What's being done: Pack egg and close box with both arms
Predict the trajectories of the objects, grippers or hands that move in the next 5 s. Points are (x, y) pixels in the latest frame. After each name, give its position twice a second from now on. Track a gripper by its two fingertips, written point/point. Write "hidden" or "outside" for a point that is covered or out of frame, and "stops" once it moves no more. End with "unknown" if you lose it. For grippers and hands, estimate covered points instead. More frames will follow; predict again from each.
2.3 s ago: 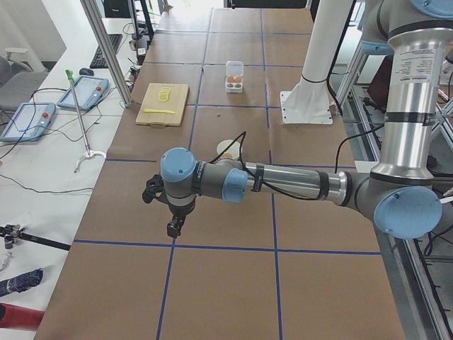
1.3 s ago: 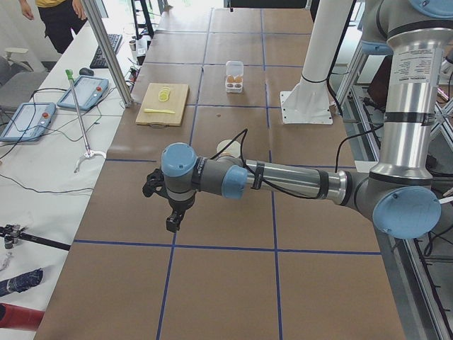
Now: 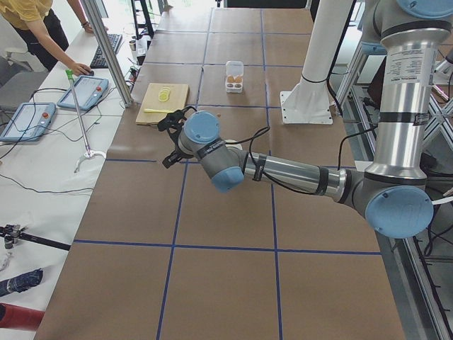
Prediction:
robot's left gripper: (169, 164)/(189, 149) (199, 136)/(212, 121) (215, 143)/(222, 128) (225, 149)/(228, 140) (226, 154)/(228, 144) (225, 156)/(228, 147) (225, 159)/(228, 149) (225, 158)/(228, 149) (225, 158)/(227, 148) (224, 157)/(226, 149) (224, 153)/(226, 146)

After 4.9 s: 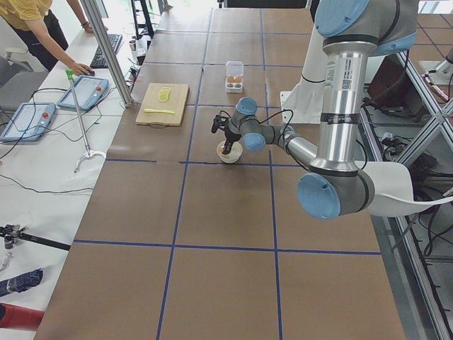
brown egg: (224, 149) (223, 133) (221, 116) (225, 90) (228, 73) (230, 76) (230, 78) (231, 80) stops
robot's left gripper: (224, 154)/(226, 147) (225, 145)/(229, 138) (220, 122)/(224, 115) (217, 89)/(222, 82) (229, 74)/(235, 69) (230, 74)/(237, 70) (230, 79)/(236, 76) (231, 78)/(238, 76) stops

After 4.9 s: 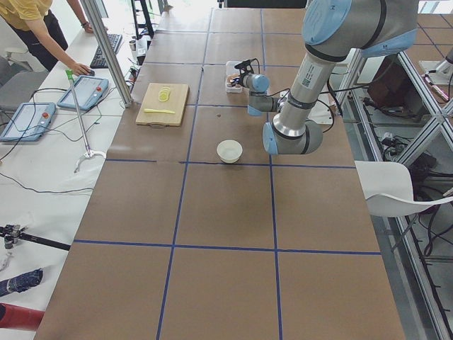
robot's left gripper: (233, 80)/(240, 77) (231, 81)/(244, 76) (228, 75)/(241, 69) (216, 76)/(230, 71) (184, 102)/(198, 95) (158, 158)/(175, 148) (168, 227)/(180, 205) (191, 250)/(202, 226) (190, 248)/(201, 224) (188, 246)/(199, 222) (186, 244)/(198, 221)
robot's right gripper: (221, 9)/(219, 4) (221, 9)/(219, 4) (221, 9)/(219, 4) (221, 9)/(220, 4) (221, 9)/(220, 4) (221, 9)/(220, 4) (221, 9)/(220, 4) (221, 15)/(220, 10) (225, 43)/(225, 38) (230, 65)/(231, 61) (229, 65)/(230, 63)

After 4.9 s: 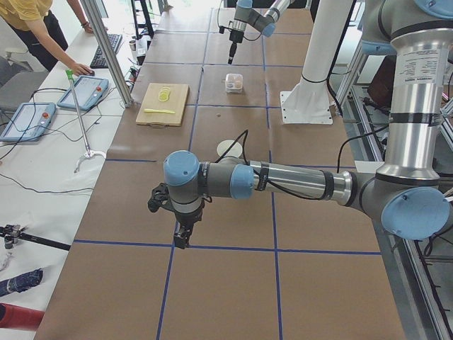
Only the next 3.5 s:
robot's left gripper: (186, 245)/(198, 221) (186, 244)/(198, 221) (185, 245)/(197, 221) (187, 248)/(198, 224) (193, 254)/(204, 229) (199, 259)/(208, 234) stops
robot's right gripper: (229, 65)/(230, 64) (223, 61)/(224, 55) (220, 37)/(218, 30) (221, 12)/(219, 6) (229, 8)/(227, 1) stops

